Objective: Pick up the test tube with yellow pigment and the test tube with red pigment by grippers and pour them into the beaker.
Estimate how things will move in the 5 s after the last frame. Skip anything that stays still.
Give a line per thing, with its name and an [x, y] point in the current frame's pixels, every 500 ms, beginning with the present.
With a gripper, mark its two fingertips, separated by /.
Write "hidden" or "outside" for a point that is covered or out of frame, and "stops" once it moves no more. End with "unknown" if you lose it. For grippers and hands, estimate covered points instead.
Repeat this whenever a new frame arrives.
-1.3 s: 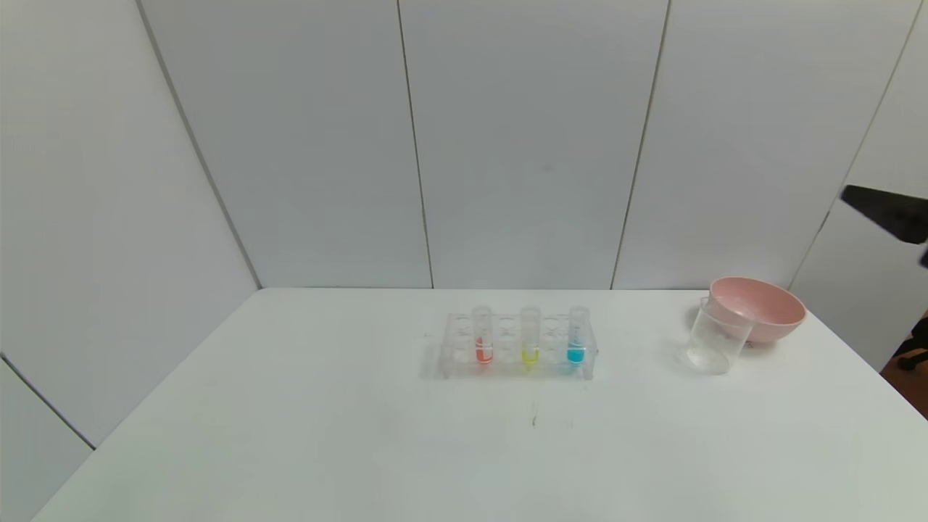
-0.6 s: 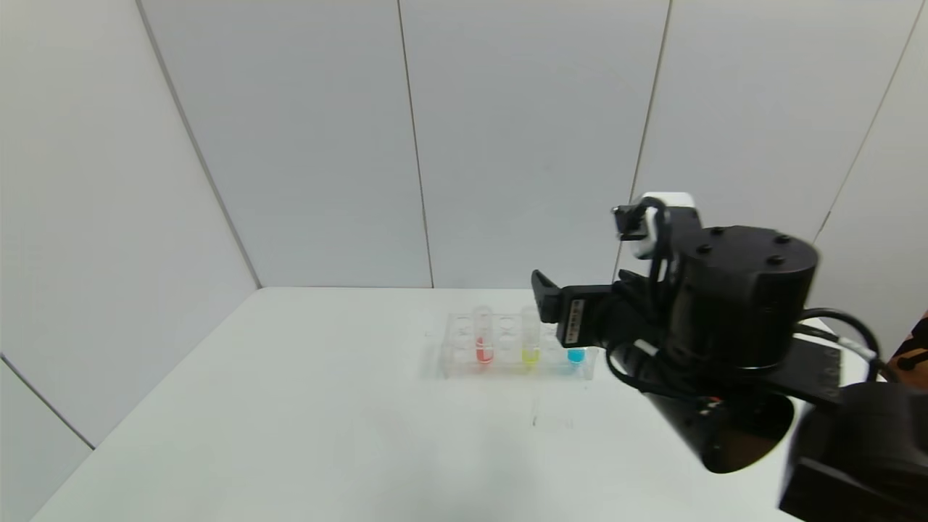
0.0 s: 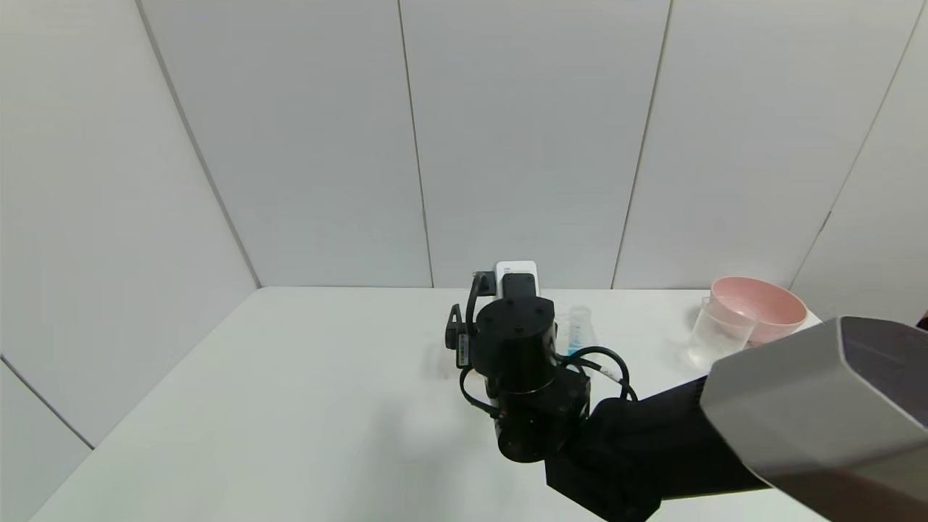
test tube with red pigment: hidden hidden hidden hidden hidden hidden [576, 246] [705, 224] [769, 226] [801, 240] [794, 255]
robot's right gripper: [460, 310]/[530, 308] [449, 330]/[512, 326] [453, 326]/[507, 323] [471, 323]/[488, 322] [472, 315]/[488, 314] [474, 273]/[492, 272] [553, 230]/[572, 231] [708, 206]/[726, 206] [794, 208]/[814, 202] [788, 239]/[804, 227] [775, 265]/[787, 250]

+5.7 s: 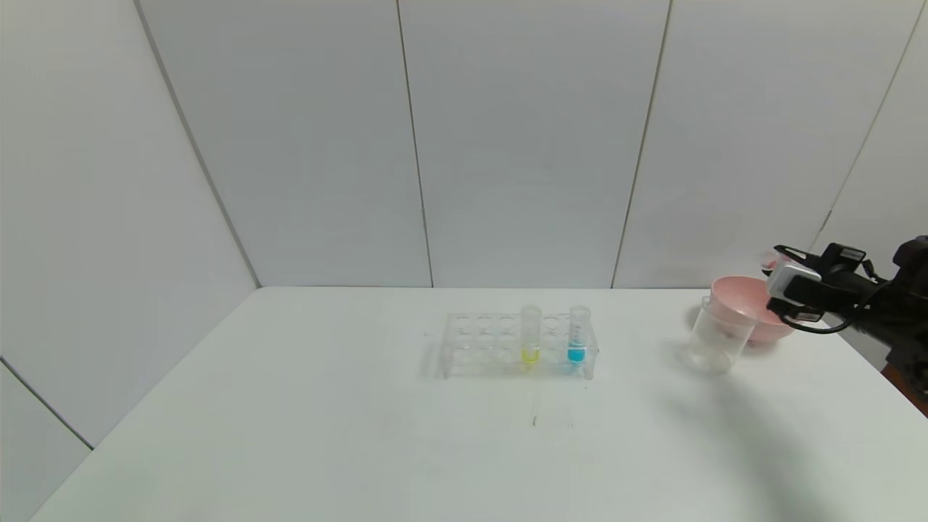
robot's right gripper: [769, 268]/[778, 253] [773, 279]/[780, 264] [770, 279]/[777, 264] [770, 283]/[776, 268] [765, 276]/[771, 262] [766, 272]/[772, 257] [766, 268]/[772, 253] [763, 265]/[769, 250] [767, 261]/[772, 246] [774, 257]/[780, 242] [788, 247]/[802, 234]

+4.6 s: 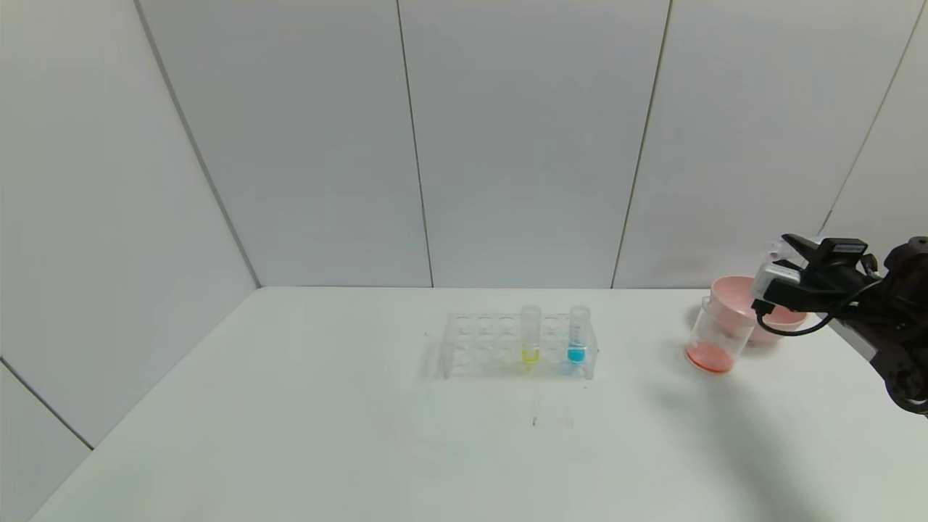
test tube with red pigment: [784, 251] [779, 257] [774, 263] [769, 275] [768, 283] [747, 298] [754, 299] [751, 299] [742, 300] hidden hidden
robot's right gripper: [779, 256]/[787, 241] [788, 247]/[803, 235] [768, 255]/[785, 249] [762, 261]/[779, 261] [765, 267]/[782, 269] [758, 271]/[793, 275] [757, 256]/[811, 259] [774, 203]/[845, 192] [729, 196]/[806, 201] [655, 272]/[739, 277] [578, 329]/[659, 332]

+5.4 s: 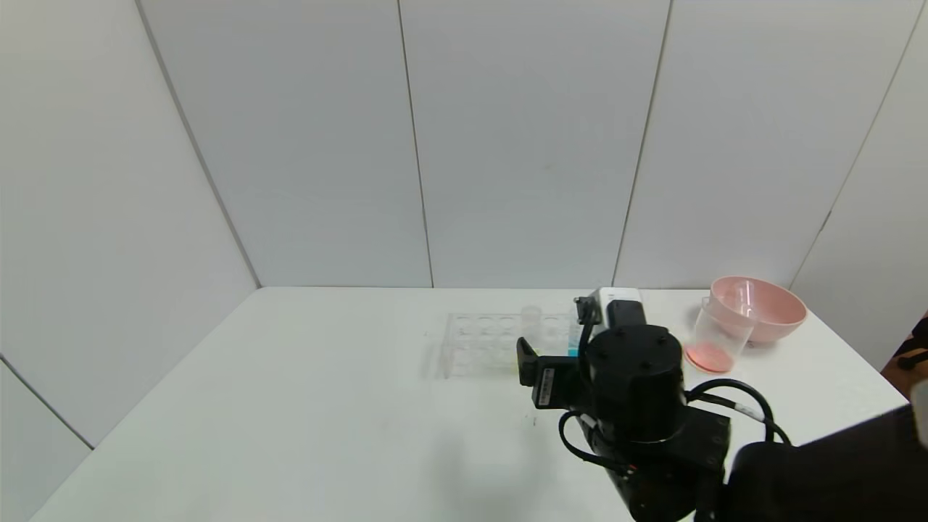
test tube with yellow pigment: [531, 338] hidden hidden hidden hidden hidden hidden hidden [718, 219] [788, 230] [798, 245]
robot's right gripper: [528, 341]/[600, 344] [500, 340]/[564, 342] [496, 330]/[555, 330] [499, 329]/[548, 327] [516, 327]/[532, 327] [517, 318]/[533, 317] [517, 283]/[535, 283] [571, 229]/[590, 230] [712, 206]/[732, 205] [801, 214]/[823, 209] [792, 243]/[811, 233]

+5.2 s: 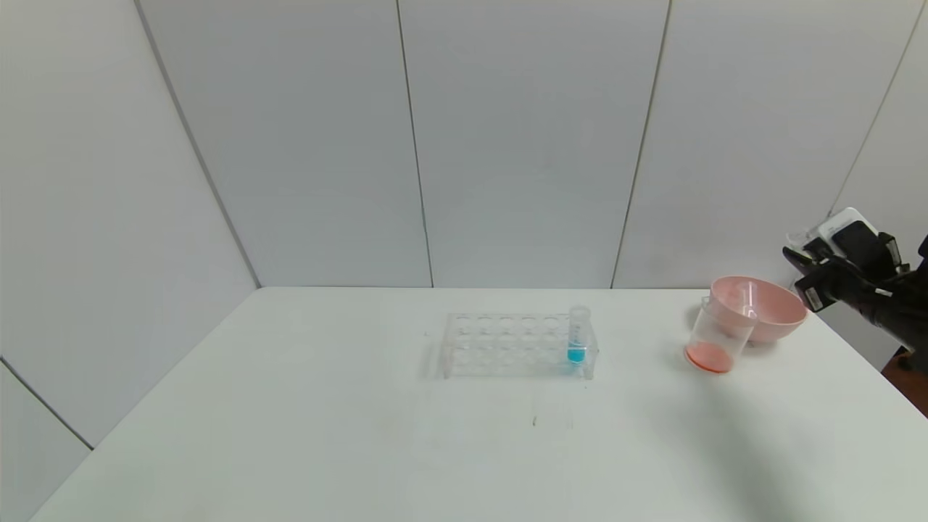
test tube with yellow pigment: [802, 251] [801, 266] [790, 270] [792, 267] [788, 262] [789, 260] [792, 259] [793, 257] [794, 251] [795, 246] [793, 255]
robot's right gripper: [792, 252]/[810, 240] [791, 269]/[805, 255] [775, 276]/[787, 261] [777, 272]/[786, 256] [776, 262]/[785, 247] [780, 263]/[787, 248] [782, 261]/[789, 246] [783, 261]/[790, 246] [783, 260]/[789, 245] [784, 239]/[798, 225] [781, 250]/[800, 244]

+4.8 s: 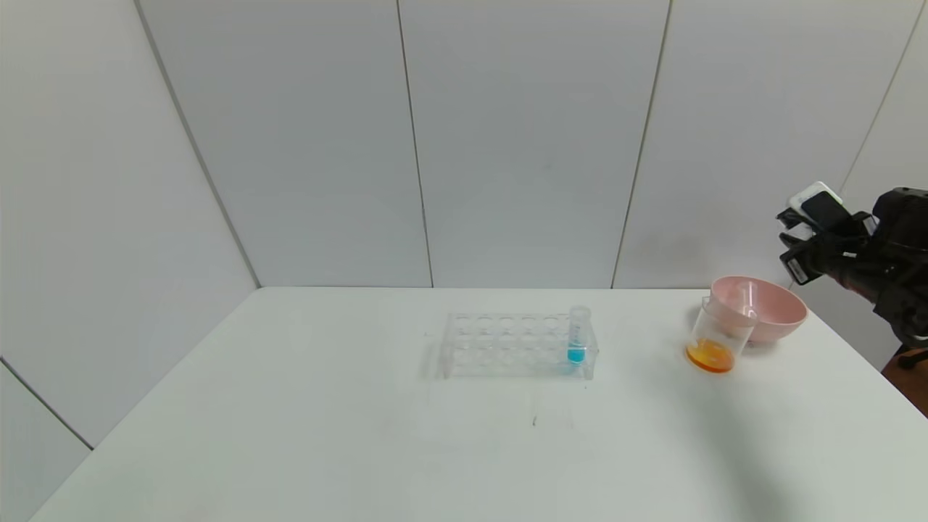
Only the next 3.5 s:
test tube with yellow pigment: [795, 246] [791, 268] [781, 290] [775, 313] stops
robot's right gripper: [788, 237]/[806, 227] [780, 260]/[798, 259] [778, 271]/[804, 274] [767, 268]/[817, 273] [812, 198]/[882, 203] outside stops

